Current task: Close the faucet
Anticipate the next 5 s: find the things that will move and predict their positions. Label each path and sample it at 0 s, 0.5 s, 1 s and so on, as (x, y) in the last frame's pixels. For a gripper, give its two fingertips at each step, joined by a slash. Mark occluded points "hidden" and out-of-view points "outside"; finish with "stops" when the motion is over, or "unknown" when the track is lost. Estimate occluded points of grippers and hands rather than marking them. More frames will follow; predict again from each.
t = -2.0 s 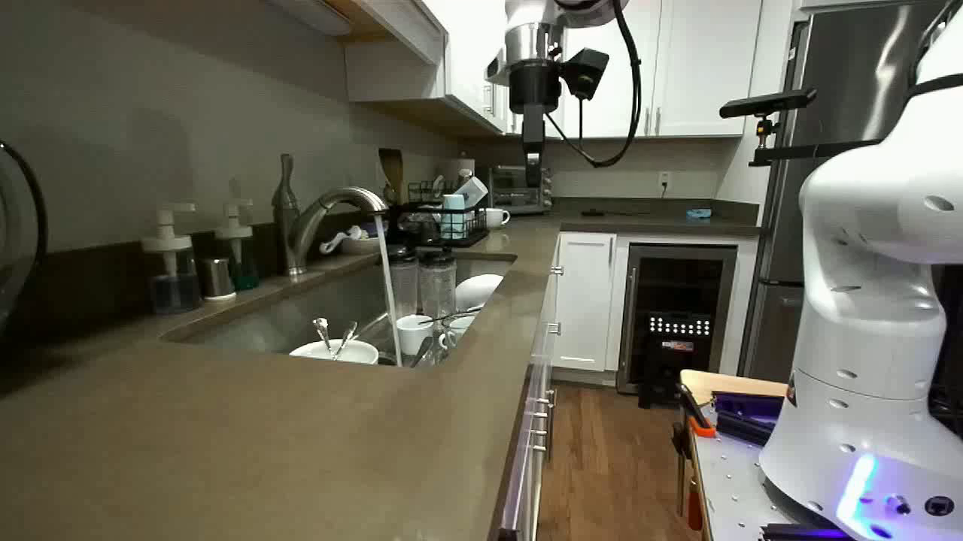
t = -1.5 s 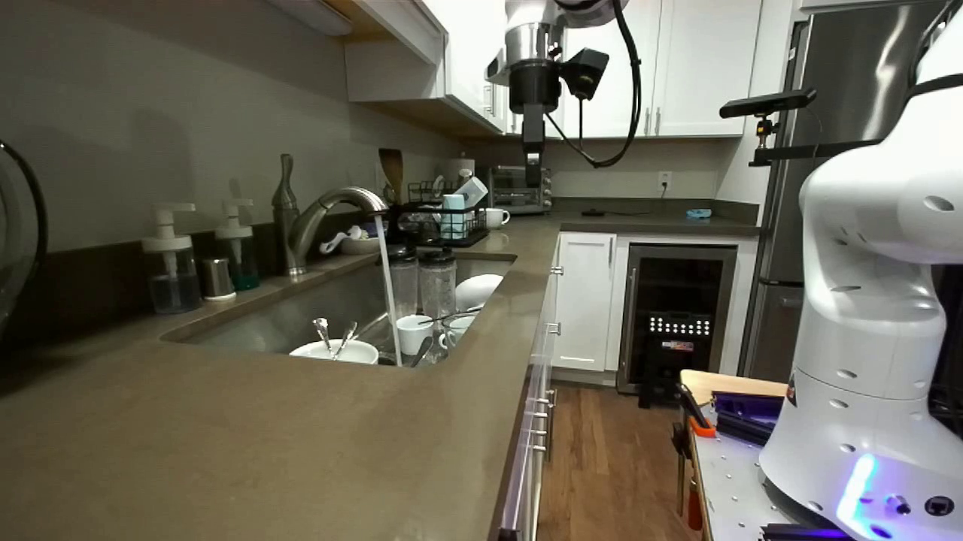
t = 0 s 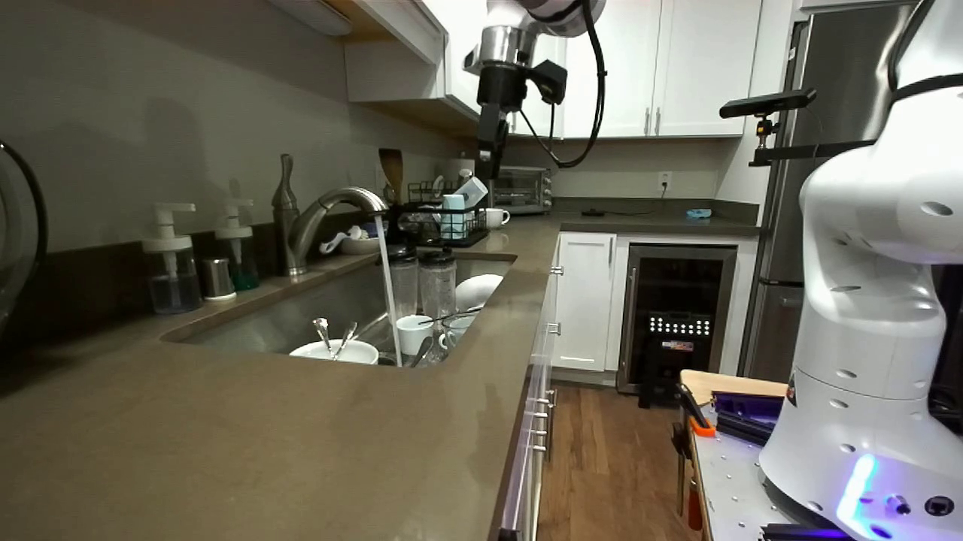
gripper: (493, 180)/(484, 178) (477, 188)/(465, 190) (463, 179)/(449, 183) (444, 157)/(428, 161) (405, 149)/(383, 149) (396, 149)/(372, 149) (393, 149)/(369, 149) (382, 147)/(353, 146) (362, 150)/(330, 150) (350, 138)/(319, 138) (332, 144)/(316, 144)

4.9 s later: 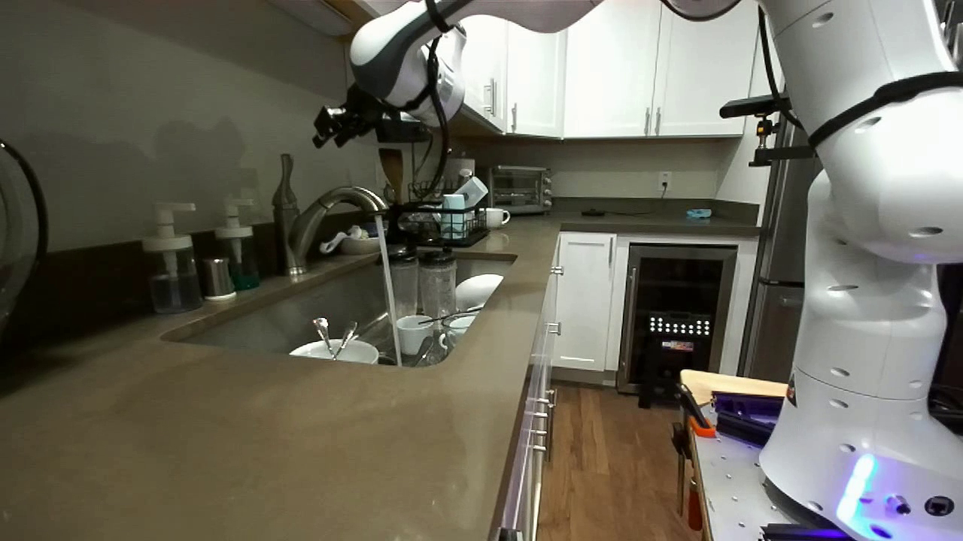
gripper: (336, 143)/(316, 143) (318, 142)/(314, 141) (303, 145)/(301, 145) (296, 146)/(296, 146) (287, 142)/(287, 142) (281, 148)/(281, 148) stops

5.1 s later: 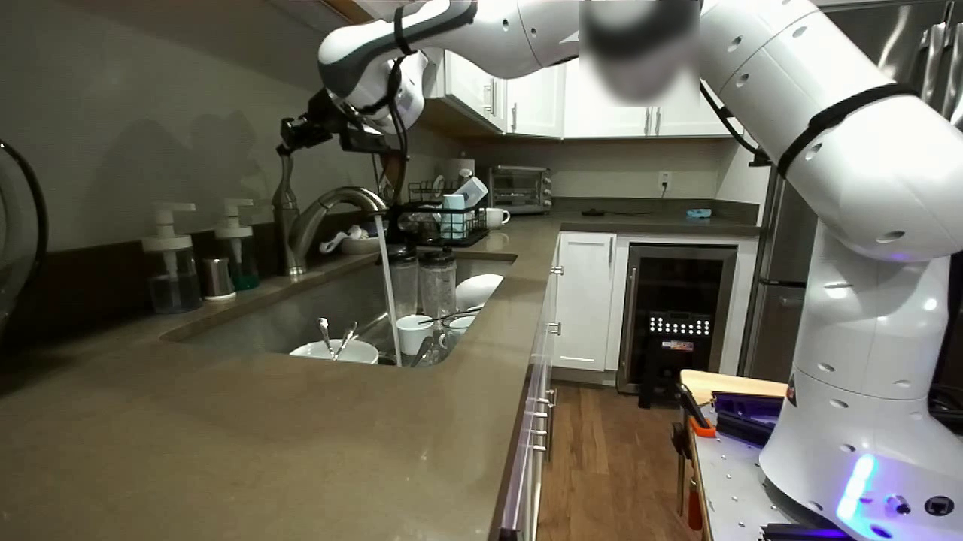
gripper: (281, 154)/(280, 154) (283, 155)/(283, 154) (288, 157)/(287, 157) (289, 160)/(289, 160) (297, 170)/(296, 170) (294, 162)/(293, 162) (284, 155)/(284, 155) (288, 158)/(288, 158) (294, 162)/(293, 162) (286, 153)/(285, 153) (287, 155)/(286, 155)

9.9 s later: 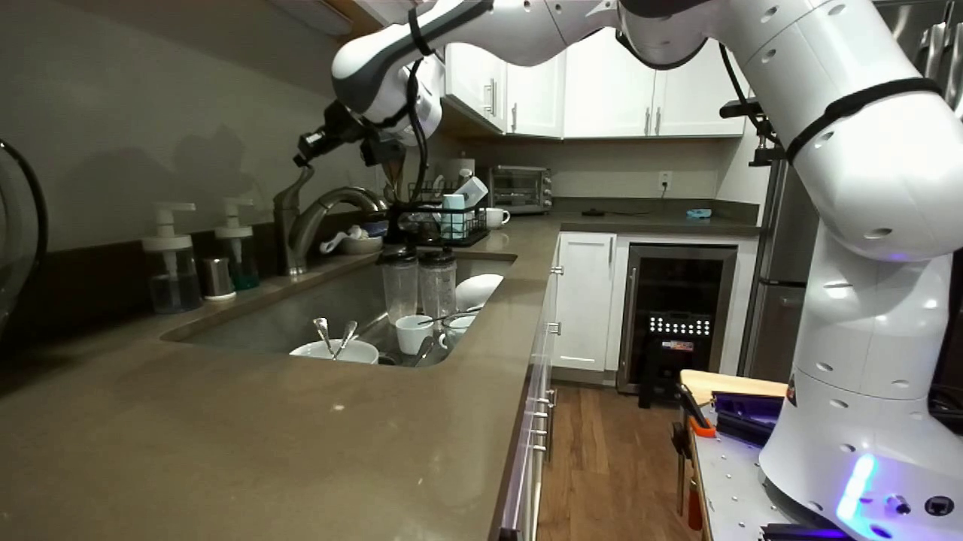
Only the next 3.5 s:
gripper: (298, 163)/(297, 163) (300, 159)/(300, 160) (302, 149)/(301, 149) (315, 148)/(315, 148) (338, 154)/(338, 154) (360, 153)/(360, 153) (369, 151)/(369, 151) (393, 143)/(392, 144)

